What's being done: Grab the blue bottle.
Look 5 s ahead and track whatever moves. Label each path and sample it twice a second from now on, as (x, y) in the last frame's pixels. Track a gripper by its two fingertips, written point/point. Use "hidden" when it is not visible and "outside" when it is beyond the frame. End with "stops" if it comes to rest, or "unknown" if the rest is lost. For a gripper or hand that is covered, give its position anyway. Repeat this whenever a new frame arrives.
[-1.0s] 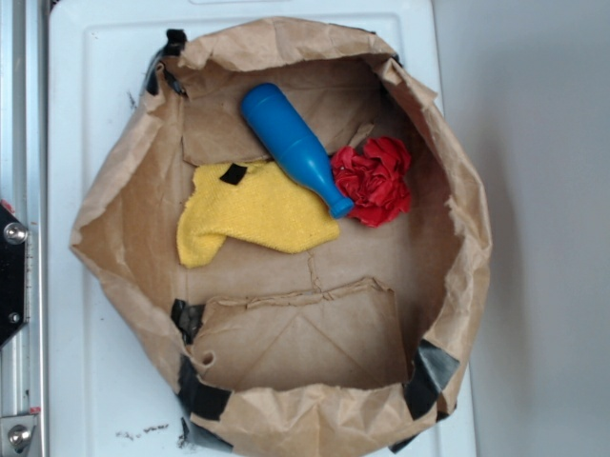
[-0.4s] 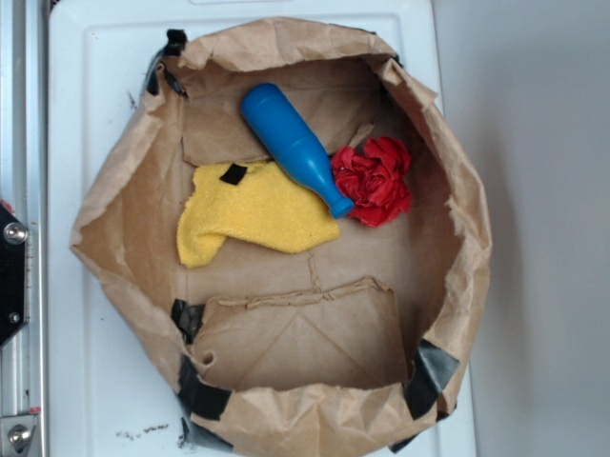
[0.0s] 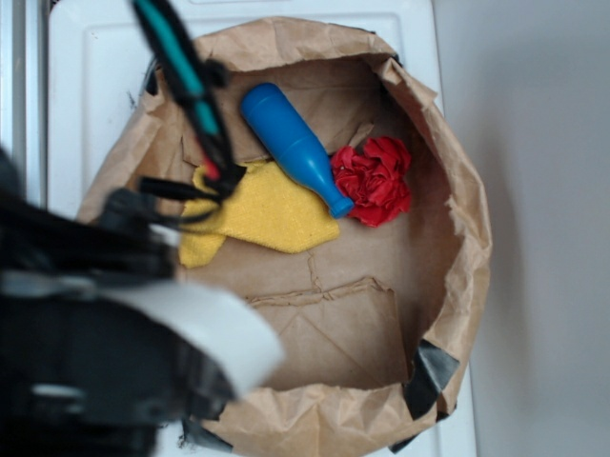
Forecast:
black robot gripper: (100, 419)/(167, 328) (223, 337)/(288, 246) (272, 276)/(335, 187) (261, 240)/(326, 154) (264, 230)/(329, 144) (287, 220)/(352, 136) (285, 197)/(349, 114) (264, 184)/(324, 106) (271, 186)/(326, 115) (284, 186)/(335, 121) (292, 187)/(335, 129)

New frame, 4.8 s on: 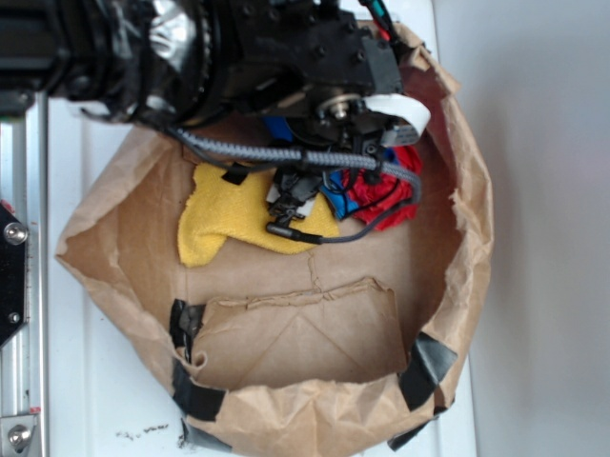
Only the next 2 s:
blue plastic bottle: (303, 148) (305, 152) (303, 155) (295, 151) (286, 142)
red crumpled paper: (381, 184) (390, 177) (396, 177) (398, 189) (399, 191)
black robot gripper: (291, 189)/(339, 126) (293, 184)/(329, 133) (295, 182)/(323, 138) (294, 184)/(325, 137) (290, 184)/(325, 129)

